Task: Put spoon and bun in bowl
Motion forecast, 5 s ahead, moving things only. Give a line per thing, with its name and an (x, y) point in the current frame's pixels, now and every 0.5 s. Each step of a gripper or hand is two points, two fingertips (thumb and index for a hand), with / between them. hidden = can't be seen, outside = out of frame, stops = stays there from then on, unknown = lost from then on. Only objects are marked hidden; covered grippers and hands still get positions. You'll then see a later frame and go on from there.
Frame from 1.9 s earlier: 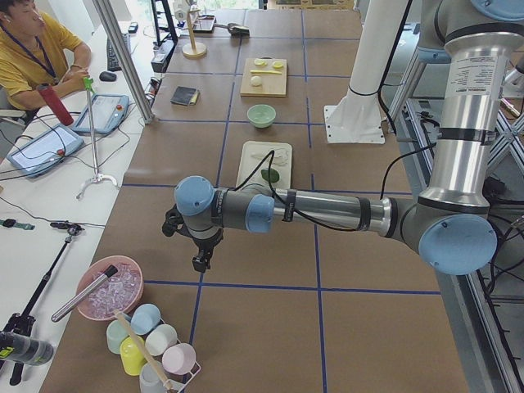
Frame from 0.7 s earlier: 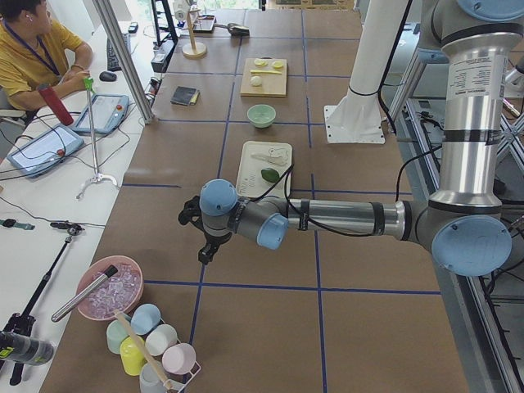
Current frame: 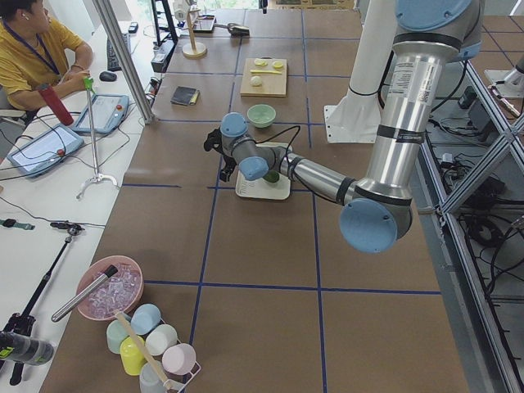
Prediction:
white spoon: hidden (269, 158) (269, 158) (269, 158) (269, 158) (270, 154) (268, 131) (261, 113) (257, 113) (254, 113) hidden
hand on the left: (84, 76)/(88, 79) (84, 76)/(88, 79) (84, 76)/(88, 79) (84, 76)/(88, 79) (84, 76)/(88, 79) (84, 76)/(88, 79) (84, 76)/(88, 79) (84, 76)/(88, 78) (74, 67)/(79, 70) (49, 62)/(54, 67) (48, 71)/(53, 76)
robot's left gripper: (228, 179)/(240, 162) (242, 162)/(253, 148) (251, 163)/(260, 151) (254, 164)/(262, 153) (257, 161)/(261, 156) (260, 154)/(261, 154) (259, 134)/(260, 133) (252, 110)/(252, 109) (249, 108)/(249, 106) (244, 119)/(248, 103) (232, 133)/(239, 118)
robot's right gripper: (266, 14)/(263, 8) (266, 15)/(263, 9) (266, 16)/(264, 11) (267, 17)/(264, 11) (267, 18)/(265, 13) (268, 21)/(266, 15) (267, 21)/(265, 16) (267, 24)/(265, 19) (266, 27)/(265, 22) (262, 42)/(262, 37) (257, 69)/(258, 63)

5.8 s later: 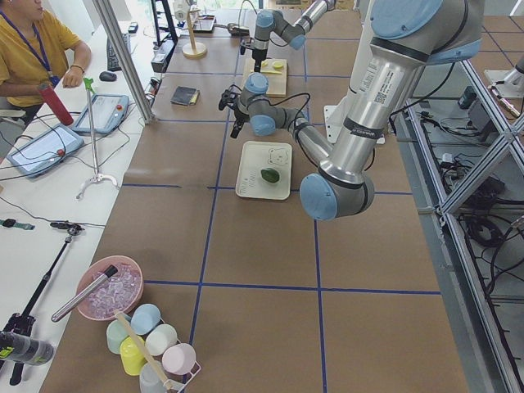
robot's left gripper: (233, 137)/(240, 122) (233, 139)/(240, 123) (233, 138)/(240, 123) (233, 134)/(241, 118) (235, 134)/(242, 118) (235, 134)/(242, 118) (234, 139)/(241, 122) (226, 160)/(237, 145) (214, 194)/(230, 179) (198, 246)/(218, 228) (194, 258)/(214, 237)
robot's right gripper: (256, 83)/(257, 75) (256, 85)/(257, 78) (256, 83)/(257, 81) (253, 87)/(253, 86) (258, 101)/(259, 99) (261, 106)/(264, 102) (259, 104)/(264, 98) (250, 77)/(254, 71) (252, 39)/(252, 32) (261, 17)/(258, 11) (263, 14)/(261, 8)

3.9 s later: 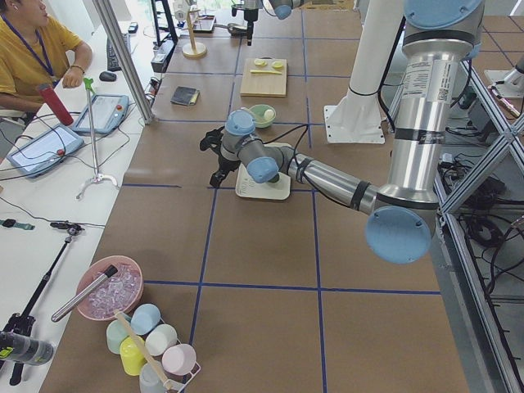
robot's left gripper: (217, 186)/(232, 171) (201, 236)/(221, 219) (193, 258)/(214, 237) (199, 264)/(216, 239) (211, 280)/(223, 253) (227, 287)/(238, 260) (221, 287)/(234, 262) (222, 277)/(236, 252) (228, 282)/(240, 256) stops
robot's right gripper: (250, 47)/(251, 40) (259, 20)/(257, 14) (263, 14)/(260, 8) (264, 15)/(261, 9) (263, 15)/(261, 9) (261, 15)/(259, 9) stops

